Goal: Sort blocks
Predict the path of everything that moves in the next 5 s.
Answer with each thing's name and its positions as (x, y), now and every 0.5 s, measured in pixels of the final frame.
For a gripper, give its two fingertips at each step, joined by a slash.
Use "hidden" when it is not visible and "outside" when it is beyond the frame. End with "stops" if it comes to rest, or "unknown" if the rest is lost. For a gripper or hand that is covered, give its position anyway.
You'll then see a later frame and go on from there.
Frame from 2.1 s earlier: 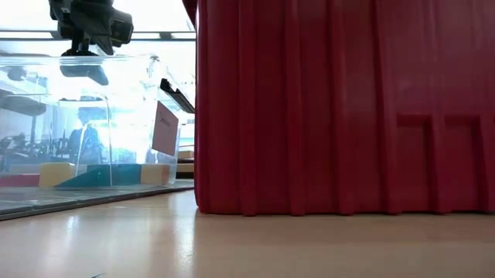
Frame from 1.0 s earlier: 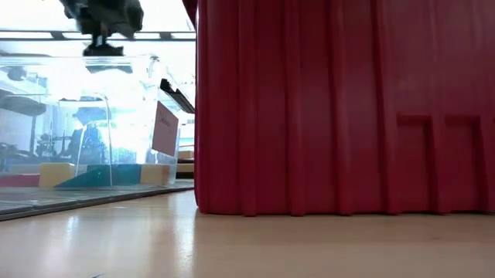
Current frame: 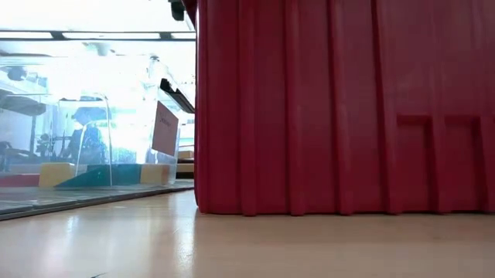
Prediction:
red arch block: hidden hidden hidden (139, 24) (97, 93) (86, 165) (86, 170) stops
black robot gripper: (226, 0)/(224, 0) (233, 0)/(231, 6) (204, 0)/(206, 7) (140, 14)/(144, 29) (111, 39)/(110, 65) (117, 45)/(116, 81) stops

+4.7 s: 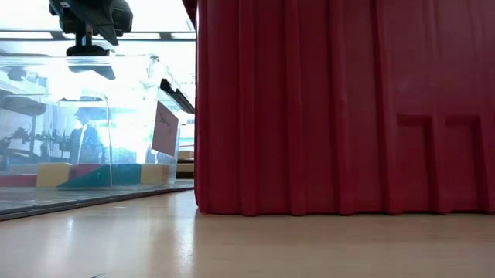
black robot gripper: (118, 46)/(114, 80) (118, 46)/(114, 80) (118, 46)/(114, 80) (118, 47)/(115, 80) (118, 48)/(115, 82) (120, 52)/(117, 86) (124, 58)/(120, 93) (125, 58)/(119, 92) (126, 57)/(119, 91) stops

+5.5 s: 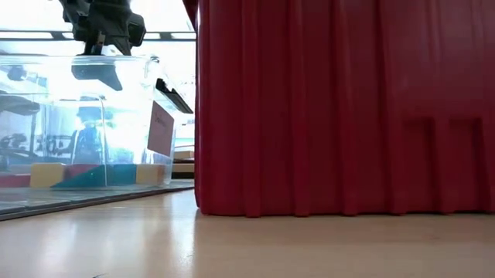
long red block: hidden hidden hidden hidden hidden hidden (151, 3) (93, 41) (64, 129) (60, 148) (60, 148)
black robot gripper: (130, 56)/(121, 90) (156, 34)/(150, 60) (182, 13)/(180, 31) (204, 0)/(204, 13) (219, 0)/(218, 11) (235, 0)/(233, 10) (184, 0)/(186, 6) (116, 42)/(119, 55) (128, 40)/(130, 65) (188, 20)/(191, 50) (229, 22)/(228, 54)

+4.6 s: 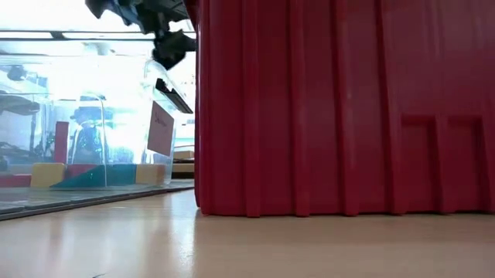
black robot gripper: (201, 15)/(205, 47) (236, 23)/(234, 56) (271, 4)/(267, 35) (309, 46)/(302, 73) (317, 62)/(309, 86) (322, 71)/(314, 94) (327, 81)/(319, 101) (323, 73)/(315, 95) (295, 26)/(288, 49) (241, 0)/(240, 2) (186, 0)/(188, 5)

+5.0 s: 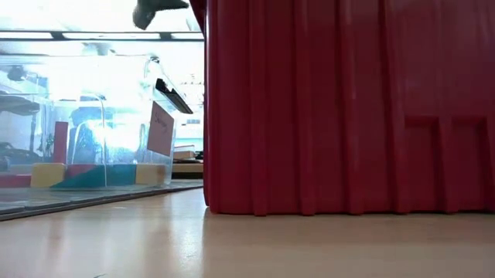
black robot gripper: (186, 0)/(188, 5) (173, 0)/(176, 2) (166, 0)/(169, 8) (165, 2)/(167, 19) (168, 4)/(170, 25) (170, 3)/(172, 23) (171, 1)/(174, 20) (190, 0)/(191, 20) (219, 0)/(219, 24) (249, 0)/(246, 27) (253, 4)/(250, 26)

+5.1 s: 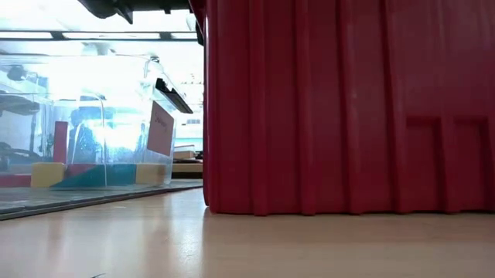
green block: hidden hidden hidden hidden (146, 25) (112, 90) (77, 155) (63, 181) stops
black robot gripper: (253, 4)/(250, 25) (251, 0)/(247, 19) (242, 0)/(240, 18) (234, 0)/(232, 17) (168, 12)/(172, 32) (159, 28)/(160, 50) (150, 43)/(148, 67) (147, 50)/(143, 74) (148, 50)/(143, 75) (149, 51)/(143, 75) (152, 48)/(146, 70)

